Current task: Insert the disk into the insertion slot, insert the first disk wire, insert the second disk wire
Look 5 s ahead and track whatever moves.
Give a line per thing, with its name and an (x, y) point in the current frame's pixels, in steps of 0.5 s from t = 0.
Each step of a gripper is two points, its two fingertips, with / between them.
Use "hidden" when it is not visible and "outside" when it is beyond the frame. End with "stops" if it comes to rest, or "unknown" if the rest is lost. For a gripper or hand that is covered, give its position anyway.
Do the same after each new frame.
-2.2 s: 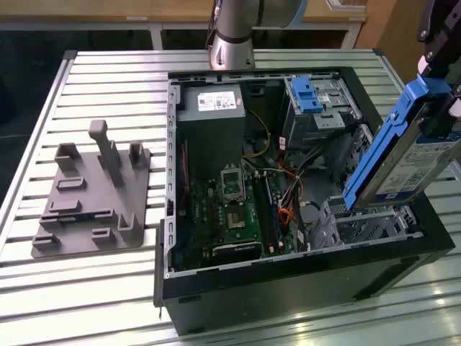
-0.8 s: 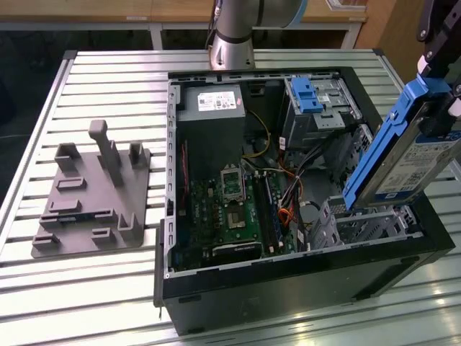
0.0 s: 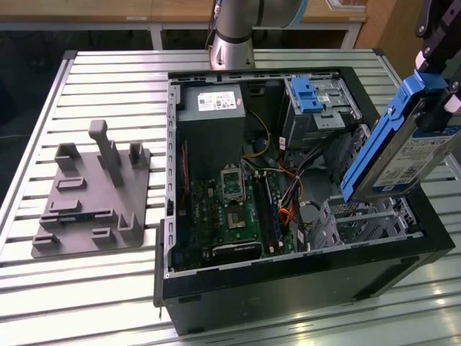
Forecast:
hard disk in blue caddy: (409, 141) (410, 140) (412, 140) (416, 140) (413, 137) (409, 134) (405, 133) (402, 135) (400, 138) (397, 141) (394, 144)
gripper: (410, 91)/(425, 109) (410, 91)/(425, 109) (417, 90)/(432, 107) (416, 89)/(432, 106) (412, 87)/(427, 104) (407, 87)/(422, 103) (403, 87)/(417, 104) (401, 91)/(415, 107) (400, 95)/(413, 111) (398, 98)/(411, 114) (396, 102)/(409, 118)

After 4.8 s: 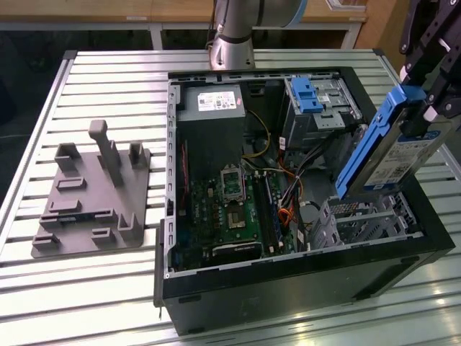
hard disk in blue caddy: (395, 143) (393, 146) (391, 149) (390, 152) (388, 154) (387, 157) (385, 159) (384, 162) (382, 165) (380, 168) (378, 172)
gripper: (397, 100)/(410, 117) (395, 104)/(408, 120) (393, 108)/(407, 123) (392, 111)/(405, 127) (391, 114)/(404, 130) (390, 117)/(403, 132) (389, 119)/(402, 135) (388, 122)/(401, 137) (386, 125)/(399, 141) (384, 129)/(397, 144) (382, 133)/(394, 149)

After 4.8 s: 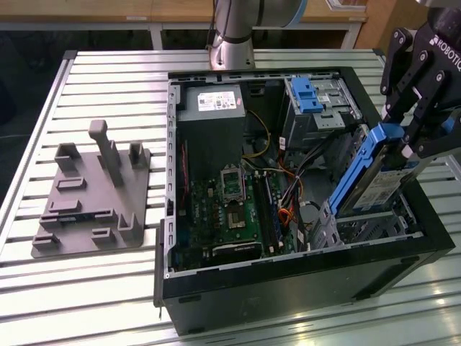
hard disk in blue caddy: (379, 170) (376, 174) (373, 179) (363, 197) (349, 224) stops
gripper: (383, 131)/(395, 147) (380, 136)/(392, 152) (378, 142)/(390, 157) (375, 141)/(391, 162) (373, 136)/(395, 165) (373, 136)/(395, 165) (373, 136)/(395, 165) (372, 135)/(395, 164) (372, 135)/(394, 165) (374, 135)/(395, 164) (376, 138)/(398, 165)

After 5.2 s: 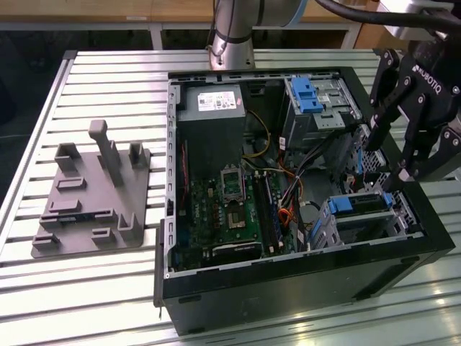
gripper: (376, 138)/(398, 165) (377, 139)/(400, 163) (378, 140)/(402, 161) (383, 142)/(400, 156) (392, 140)/(409, 154) (394, 141)/(412, 155) (392, 142)/(408, 156) (385, 140)/(400, 153) (382, 142)/(397, 155) (380, 146)/(395, 159) (378, 149)/(393, 162)

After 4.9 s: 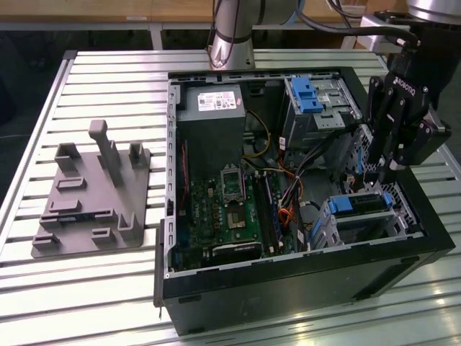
gripper: (379, 149)/(394, 162) (376, 149)/(391, 162) (375, 148)/(386, 158) (377, 150)/(386, 157) (376, 152)/(385, 159) (376, 153)/(384, 160) (375, 154)/(384, 161) (375, 154)/(383, 162) (374, 155)/(383, 162) (377, 158)/(380, 161) (377, 158)/(380, 161)

